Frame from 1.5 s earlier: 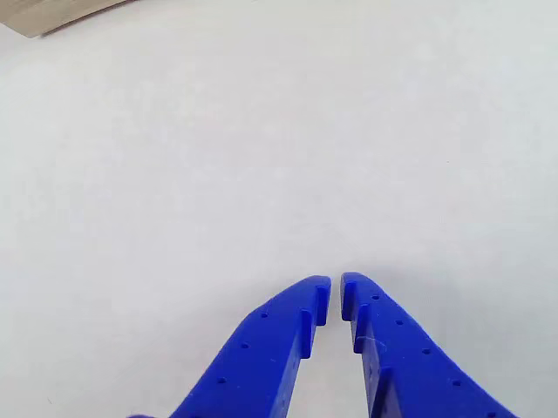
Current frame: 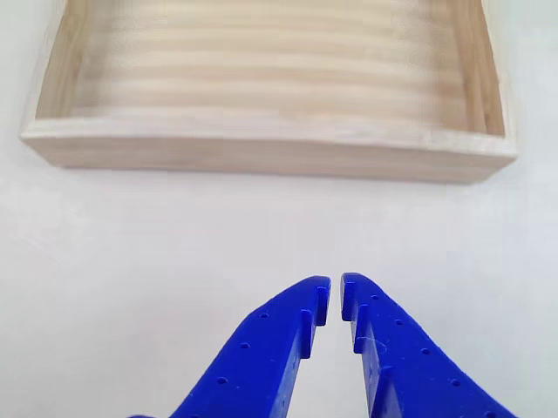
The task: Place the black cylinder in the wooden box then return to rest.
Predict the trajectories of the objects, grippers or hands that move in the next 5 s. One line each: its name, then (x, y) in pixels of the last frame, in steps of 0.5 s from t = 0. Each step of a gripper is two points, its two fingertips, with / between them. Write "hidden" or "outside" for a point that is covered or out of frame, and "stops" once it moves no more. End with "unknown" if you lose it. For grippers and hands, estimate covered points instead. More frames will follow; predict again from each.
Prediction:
black cylinder: hidden hidden (217, 73) (225, 121) (233, 168) (235, 202) (282, 229) (231, 233) (221, 253) (217, 285) (268, 313)
blue gripper: (324, 279)/(348, 275) (238, 274)/(348, 275) (153, 270)/(348, 275) (149, 270)/(348, 275) (145, 271)/(348, 275) (143, 271)/(348, 275) (134, 272)/(348, 275) (134, 272)/(348, 275) (130, 273)/(348, 275) (130, 273)/(348, 275) (180, 269)/(350, 275)

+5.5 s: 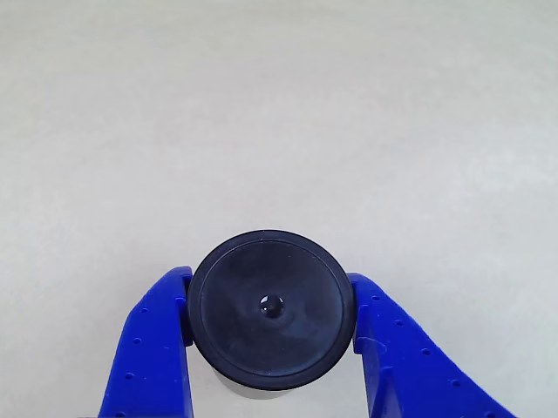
black cylinder: (271, 313) (271, 313) (271, 313) (271, 313) (271, 313) (271, 313) (271, 313) (271, 313) (268, 317) (266, 325) (266, 344)
blue gripper: (186, 269)/(351, 275) (186, 269)/(351, 275) (186, 269)/(351, 275) (186, 269)/(351, 275) (186, 269)/(351, 275) (186, 269)/(351, 275) (186, 269)/(351, 275) (186, 269)/(351, 275) (160, 270)/(349, 275) (136, 271)/(348, 275) (124, 273)/(348, 275)

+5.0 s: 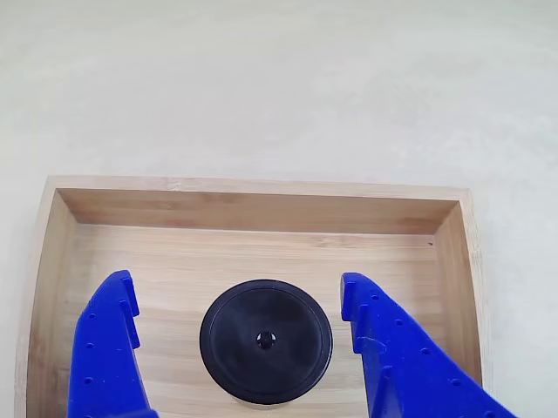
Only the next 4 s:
black cylinder: (266, 344) (286, 299) (306, 159) (303, 97) (307, 5) hidden hidden hidden hidden
blue gripper: (124, 273)/(348, 275) (124, 273)/(348, 275) (165, 269)/(348, 275) (316, 277)/(348, 275) (324, 279)/(348, 275) stops

